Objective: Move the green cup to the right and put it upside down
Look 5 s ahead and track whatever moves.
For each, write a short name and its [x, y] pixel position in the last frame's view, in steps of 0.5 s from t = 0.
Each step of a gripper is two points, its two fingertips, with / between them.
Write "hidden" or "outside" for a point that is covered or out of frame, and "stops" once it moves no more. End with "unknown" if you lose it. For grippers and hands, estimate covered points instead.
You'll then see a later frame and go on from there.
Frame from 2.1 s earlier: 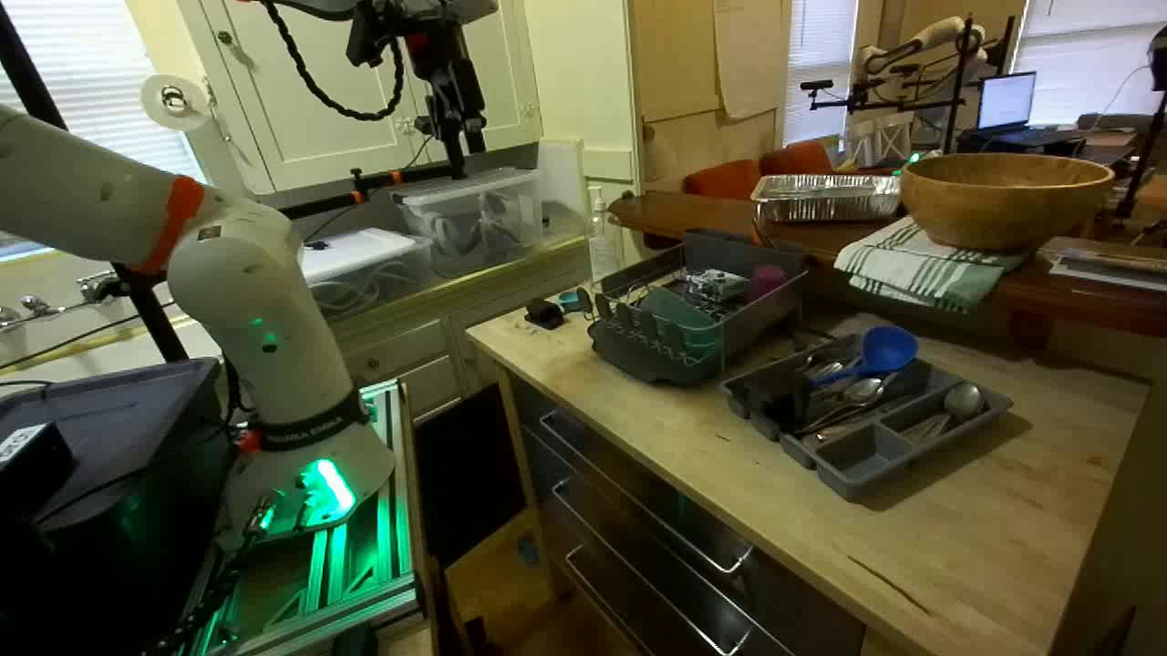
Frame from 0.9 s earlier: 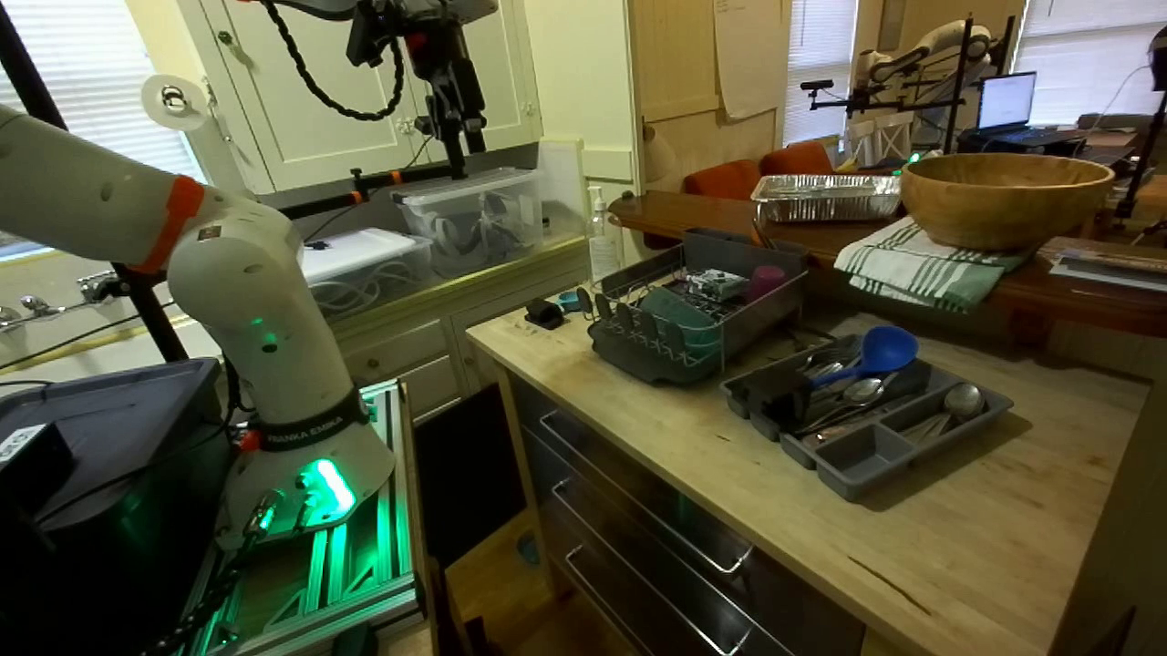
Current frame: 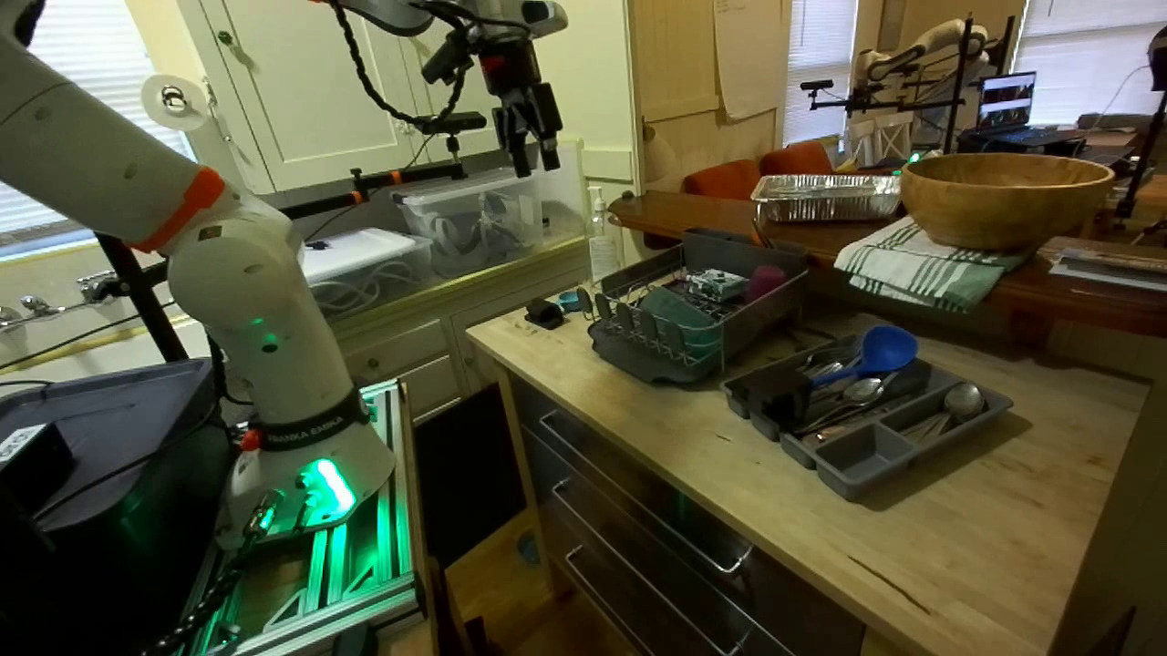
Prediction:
gripper: [553, 170]/[527, 178] [606, 178]/[574, 183] [611, 177]/[579, 181] [650, 193]/[618, 193] [662, 230]/[635, 230] [659, 239]/[638, 238] [710, 243]/[699, 238] [762, 260]/[766, 246] [766, 250]/[779, 233] [745, 260]/[762, 244] [691, 286]/[716, 269]

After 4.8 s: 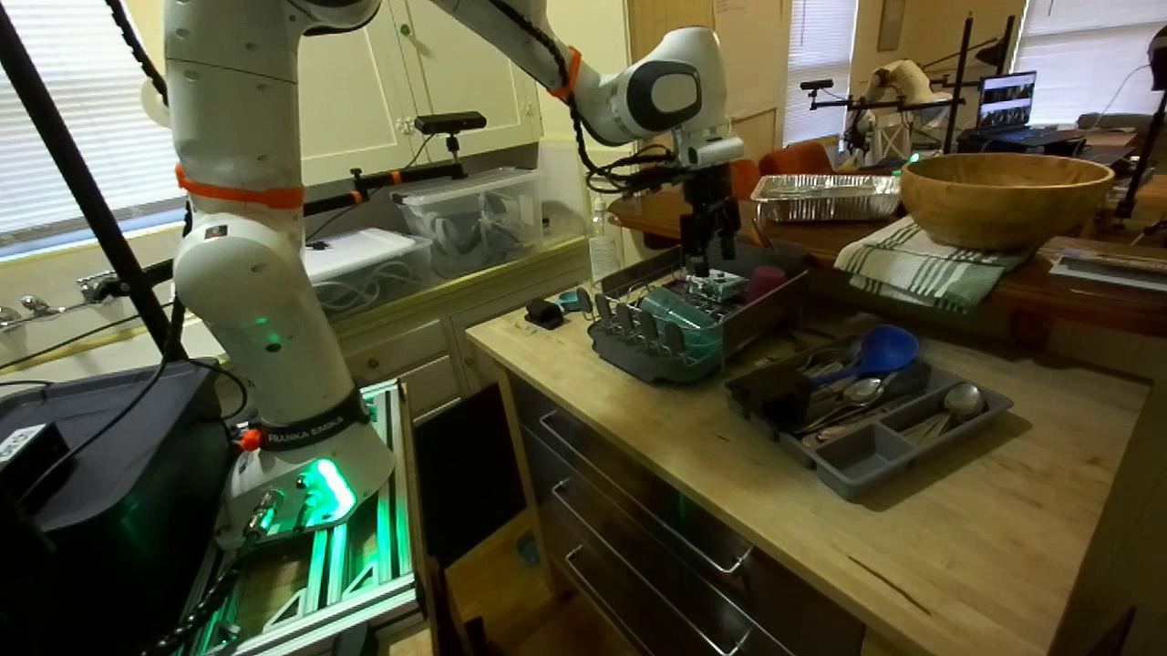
green cup: [682, 323] [682, 323] [682, 323] [682, 323] [684, 323] [686, 317] [686, 292] [678, 272] [640, 262] [614, 254] [634, 253]
gripper: [705, 277]/[729, 261] [691, 296]/[716, 277] [695, 302]/[723, 283] [698, 323]/[728, 306] [698, 338]/[728, 322] [702, 342]/[726, 329] [715, 305]/[733, 292] [705, 274]/[721, 259] [652, 264]/[677, 248] [614, 245]/[640, 226] [636, 240]/[661, 223]

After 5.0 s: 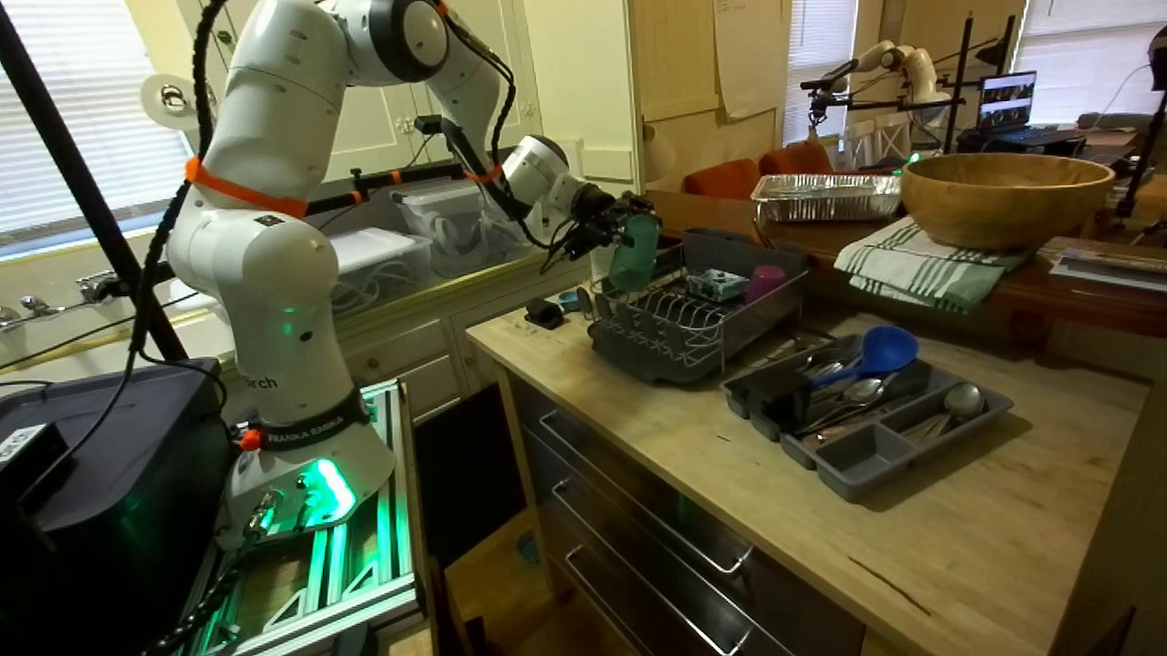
green cup: [634, 253] [626, 269] [625, 277] [627, 281] [639, 297] [642, 306] stops
gripper: [636, 240]/[661, 223] [625, 256]/[651, 242] [625, 264]/[652, 252] [619, 268]/[652, 256] [609, 238]/[644, 224] [617, 219]/[654, 199] [657, 241]/[690, 218] [664, 275]/[694, 249] [659, 288]/[690, 263] [667, 293]/[705, 276] [657, 301]/[695, 288]

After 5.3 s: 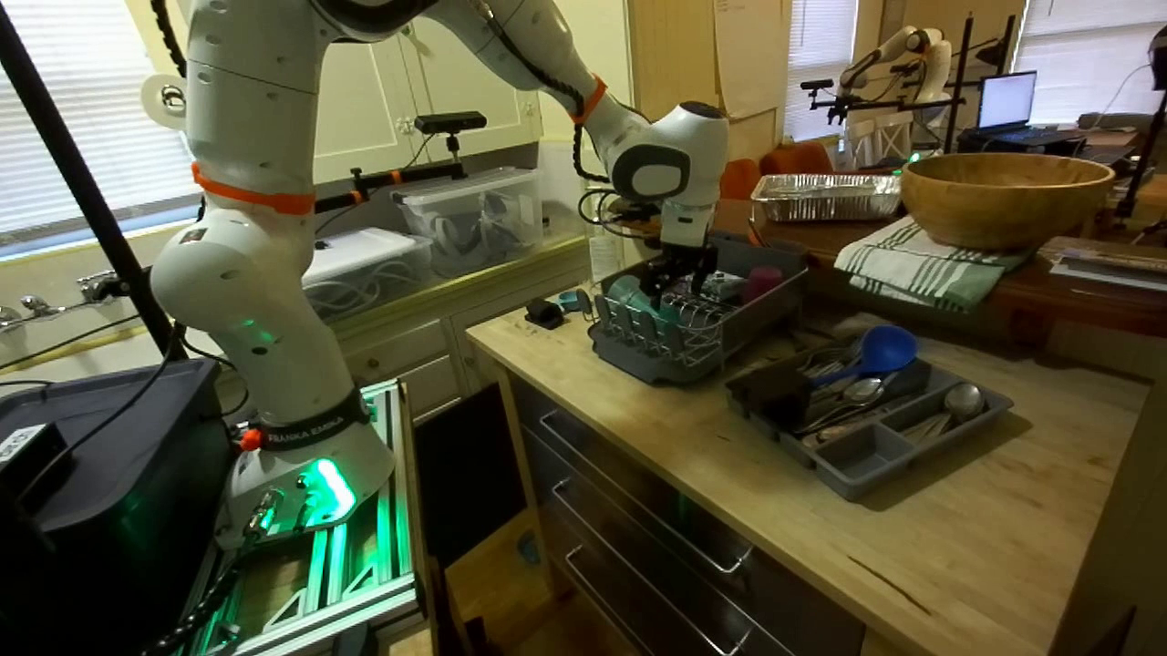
green cup: [642, 308] [642, 308] [643, 307] [646, 299] [654, 284] [663, 268] [664, 256] [655, 249] [658, 238] [672, 236] [688, 253]
gripper: [657, 310]/[693, 295] [650, 320]/[687, 308] [646, 325]/[678, 317] [651, 314]/[678, 306] [643, 278]/[662, 267] [663, 255]/[674, 245] [682, 231]/[685, 224] [649, 240]/[661, 223] [666, 214]/[669, 199] [670, 209]/[675, 191] [687, 229]/[694, 213]

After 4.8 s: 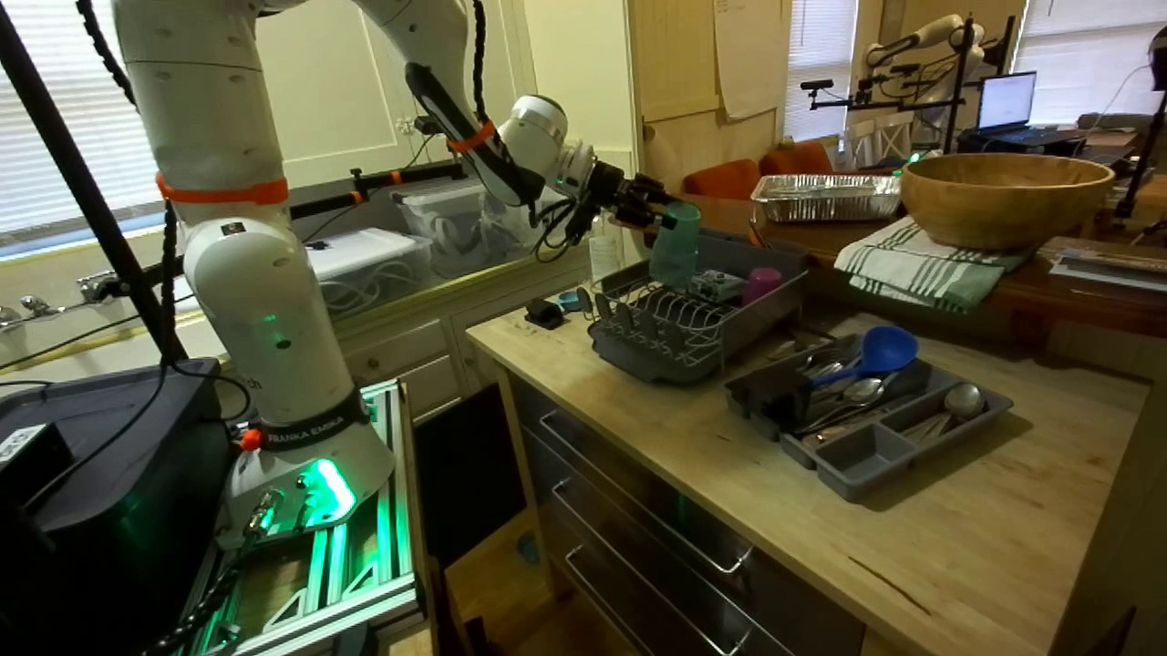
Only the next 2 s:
green cup: [677, 244] [705, 267] [726, 279] [721, 294] [705, 301]
gripper: [676, 222]/[681, 205] [704, 240]/[712, 225] [725, 253]/[734, 239] [728, 258]/[740, 242] [715, 260]/[729, 240]

